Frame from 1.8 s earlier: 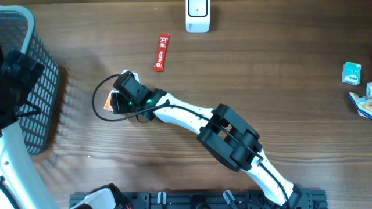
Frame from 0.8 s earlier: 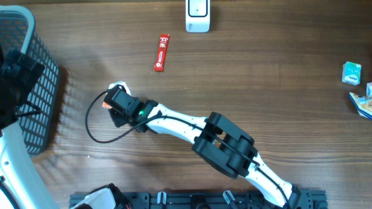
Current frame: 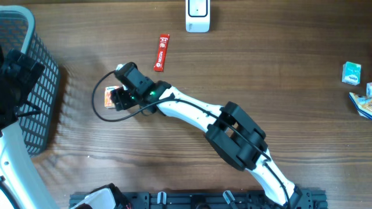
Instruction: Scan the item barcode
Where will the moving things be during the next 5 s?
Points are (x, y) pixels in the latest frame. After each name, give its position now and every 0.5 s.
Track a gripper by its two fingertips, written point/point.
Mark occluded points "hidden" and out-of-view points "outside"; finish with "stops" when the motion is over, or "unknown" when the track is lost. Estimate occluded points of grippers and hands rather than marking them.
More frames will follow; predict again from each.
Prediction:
orange tissue pack: (113, 97) (113, 97) (113, 97) (113, 97) (113, 97) (113, 97) (128, 95) (161, 94) (174, 98) stops
robot's left gripper: (3, 101)/(27, 66) (3, 101)/(27, 66) (10, 96)/(34, 61) (81, 94)/(105, 74) (99, 98)/(122, 85) (105, 98)/(121, 90) (120, 99)/(124, 96) (159, 96)/(164, 94) (158, 95)/(183, 87) (67, 61)/(97, 39) (3, 99)/(23, 64)
robot's right gripper: (110, 100)/(128, 92) (148, 79)/(174, 79) (234, 53)/(257, 68) (249, 53)/(272, 70) (249, 35)/(270, 52) (249, 26)/(270, 44) (249, 26)/(270, 44) (249, 27)/(270, 44) (249, 26)/(270, 44) (249, 26)/(270, 44) (216, 34)/(236, 46)

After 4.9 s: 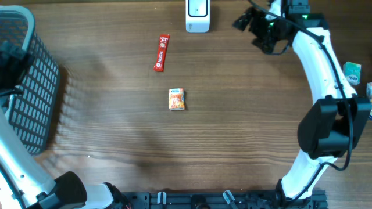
orange tissue pack: (177, 99) (177, 99) (177, 99) (177, 99) (176, 97) hidden hidden hidden (186, 92) (178, 109) (178, 109)
robot's right gripper: (229, 26)/(247, 41) (164, 82)/(190, 75) (151, 100)/(169, 91) (164, 109)/(177, 101) (169, 105)/(177, 101) (177, 96)/(184, 93) (184, 97)/(185, 97) (184, 76)/(185, 76) (191, 92)/(194, 95) (202, 95)/(215, 101) (186, 96)/(200, 102)

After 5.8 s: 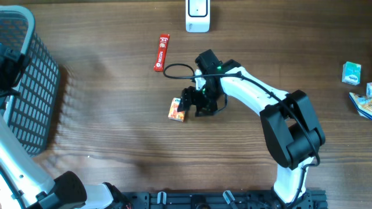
orange tissue pack: (178, 109) (178, 109) (178, 109) (178, 109) (180, 109) (185, 105) (186, 101) (189, 110) (194, 122) stops
robot's right gripper: (179, 110)/(195, 114) (170, 92)/(189, 92) (158, 107)/(174, 105) (164, 110)/(176, 109) (178, 108)/(181, 108) (184, 105)/(185, 105) (183, 81)/(183, 81) (194, 114)/(194, 114) (219, 114)/(227, 123) (215, 100)/(237, 102) (186, 117)/(209, 106)

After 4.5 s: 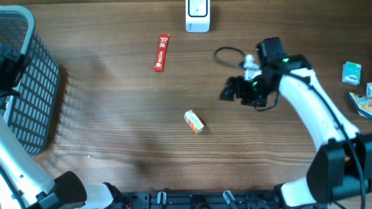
orange tissue pack: (194, 122) (194, 122) (194, 122) (194, 122) (190, 119) (202, 85) (218, 86) (220, 113) (223, 116) (222, 116) hidden
robot's right gripper: (218, 98)/(239, 102) (187, 116)/(210, 105) (185, 128)/(202, 116) (192, 127)/(199, 122) (191, 122)/(192, 121) (208, 81)/(209, 82) (214, 90)/(215, 91) (217, 113)/(224, 119) (227, 111)/(232, 113) (229, 112)/(242, 112) (208, 132)/(232, 123)

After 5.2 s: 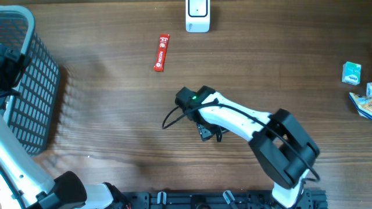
orange tissue pack: hidden (222, 116) (222, 116) hidden hidden (195, 88) (197, 81) (199, 75) (199, 75) (207, 84) (215, 92)
robot's right gripper: (214, 134)/(235, 126) (216, 131)/(233, 125) (210, 128)/(221, 123) (218, 123)/(219, 122) (199, 111)/(200, 111) (201, 90)/(201, 90) (205, 84)/(206, 84) (204, 83)/(204, 82) (204, 82)/(204, 82) (217, 86)/(218, 86) (219, 103)/(220, 102)

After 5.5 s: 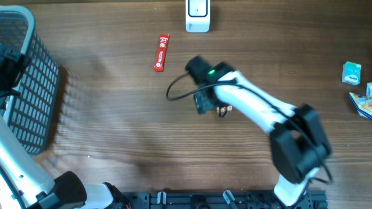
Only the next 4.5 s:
orange tissue pack: (224, 101) (223, 101) (221, 101) (221, 101) (225, 85) (213, 24) (204, 12) (208, 8) hidden hidden
robot's right gripper: (206, 106)/(233, 98) (225, 93)/(240, 94) (222, 103)/(232, 106) (224, 102)/(229, 104) (227, 93)/(228, 93) (220, 15)/(221, 15) (206, 14)/(207, 14) (210, 12)/(212, 12) (267, 7)/(269, 8) (357, 44)/(358, 45)

